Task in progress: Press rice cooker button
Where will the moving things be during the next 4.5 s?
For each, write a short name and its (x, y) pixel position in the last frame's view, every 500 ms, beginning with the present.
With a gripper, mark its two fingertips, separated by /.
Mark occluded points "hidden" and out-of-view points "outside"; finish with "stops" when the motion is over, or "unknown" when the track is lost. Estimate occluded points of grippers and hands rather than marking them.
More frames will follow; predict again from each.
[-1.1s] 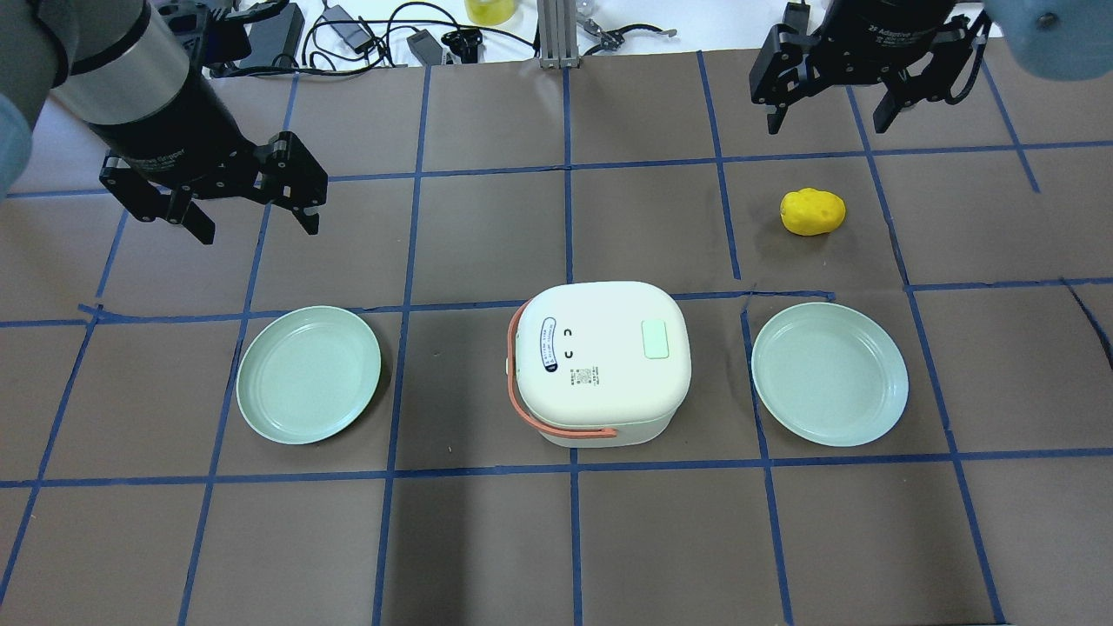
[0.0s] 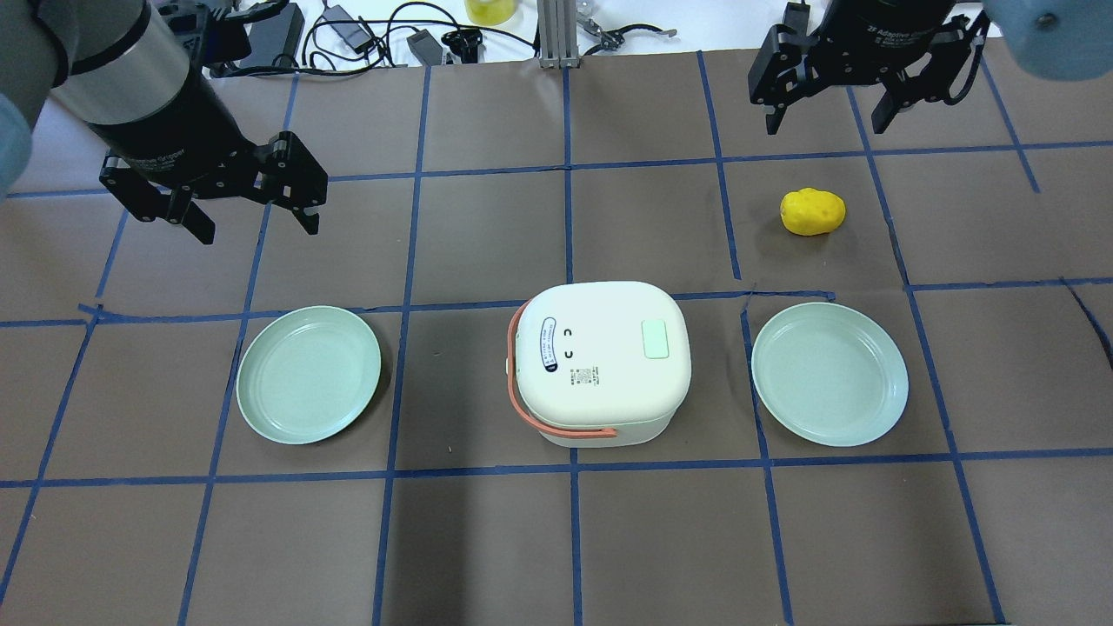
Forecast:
white rice cooker lid: (603, 353) (603, 353) (603, 353) (603, 353) (603, 353) (603, 353) (603, 353) (603, 353) (582, 337) (533, 321)
robot's right gripper: (775, 125)/(873, 125) (772, 131)/(870, 132) (744, 187)/(816, 187) (712, 264)/(717, 264) (667, 320)/(667, 320) (656, 334)/(656, 334) (654, 338)/(654, 338) (654, 324)/(656, 324) (682, 228)/(740, 227) (769, 142)/(864, 141)

